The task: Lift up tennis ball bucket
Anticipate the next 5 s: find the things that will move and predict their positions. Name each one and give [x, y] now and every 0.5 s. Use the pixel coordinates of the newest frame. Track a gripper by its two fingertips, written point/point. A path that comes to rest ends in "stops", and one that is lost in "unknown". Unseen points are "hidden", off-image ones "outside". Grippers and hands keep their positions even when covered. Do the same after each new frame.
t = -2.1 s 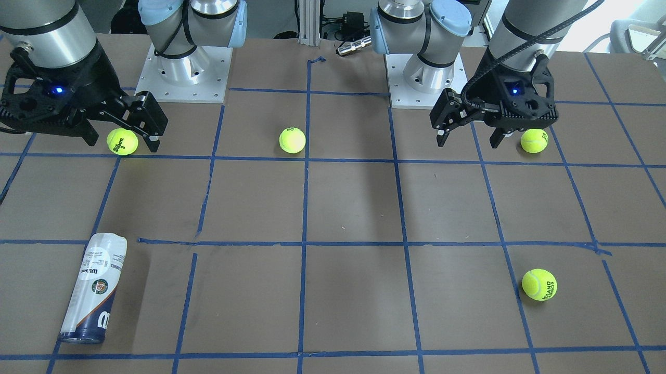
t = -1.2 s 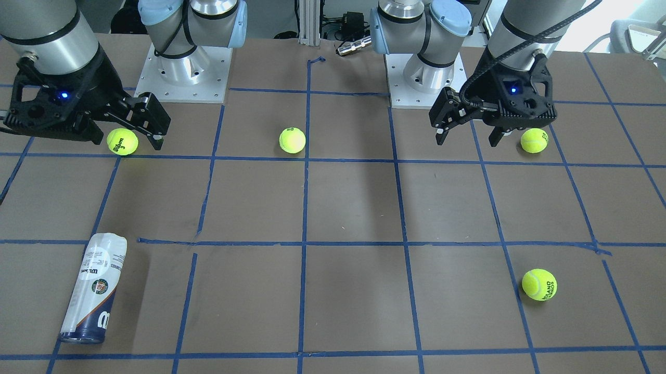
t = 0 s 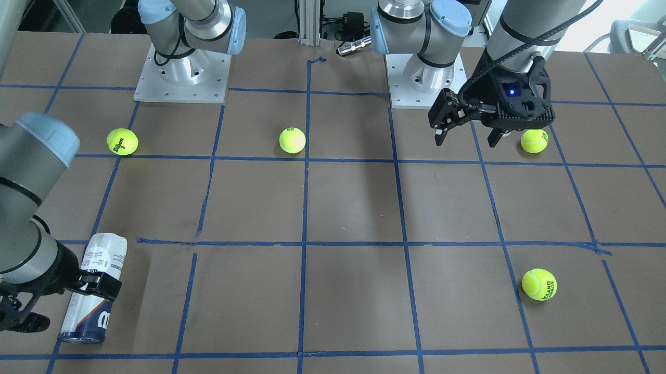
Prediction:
white and blue tennis ball can: [95, 288] [95, 288] [96, 288] [99, 288] [99, 289] [100, 289] [168, 273] [236, 257] [304, 241] [330, 237] [348, 236]
robot's left gripper: [487, 144]/[439, 143] [487, 144]/[439, 143] [487, 144]/[439, 143] [487, 144]/[439, 143] [486, 144]/[438, 143] [486, 145]/[438, 144] [487, 145]/[439, 144] [517, 145]/[468, 148] [547, 145]/[498, 149] [554, 145]/[503, 148] [553, 145]/[502, 148]
robot's right gripper: [112, 296]/[65, 290] [111, 304]/[67, 299] [117, 302]/[74, 298] [119, 300]/[79, 298] [117, 297]/[87, 298] [121, 298]/[99, 301] [187, 282]/[166, 291] [267, 255]/[251, 271] [318, 238]/[311, 256] [350, 228]/[348, 248] [360, 229]/[359, 250]

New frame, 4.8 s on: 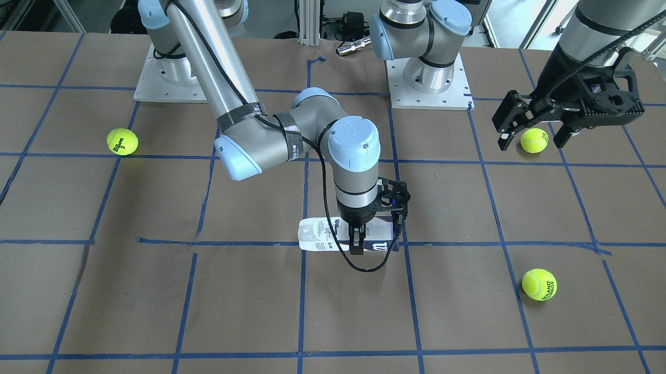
robot's left gripper: [553, 145]/[503, 148] [552, 146]/[501, 148] [551, 146]/[500, 148] [550, 146]/[500, 148] [528, 156]/[480, 154] [492, 187]/[450, 178] [448, 236]/[415, 224] [421, 249]/[394, 238] [406, 251]/[382, 241] [399, 248]/[376, 239] [394, 245]/[373, 237]
robot's right gripper: [359, 228]/[358, 248] [360, 226]/[359, 251] [365, 214]/[363, 249] [335, 216]/[324, 255] [273, 210]/[244, 252] [196, 179]/[148, 215] [184, 154]/[126, 175] [165, 142]/[103, 144] [160, 140]/[97, 140] stops

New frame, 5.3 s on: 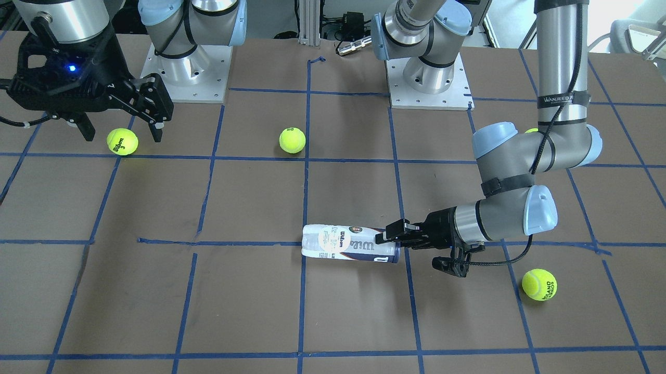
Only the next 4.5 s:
white and blue tennis ball can: [350, 243] [352, 247] [370, 261] [388, 277] [399, 291] [397, 301] [399, 303] [402, 298] stops
robot's left gripper: [388, 244]/[375, 239] [386, 249]/[381, 248] [393, 264]/[392, 265] [399, 272]/[399, 272] [397, 283]/[397, 283] [388, 295]/[388, 295] [387, 293]/[370, 291] [412, 266]/[360, 263] [465, 206]/[408, 206] [509, 173]/[455, 174]

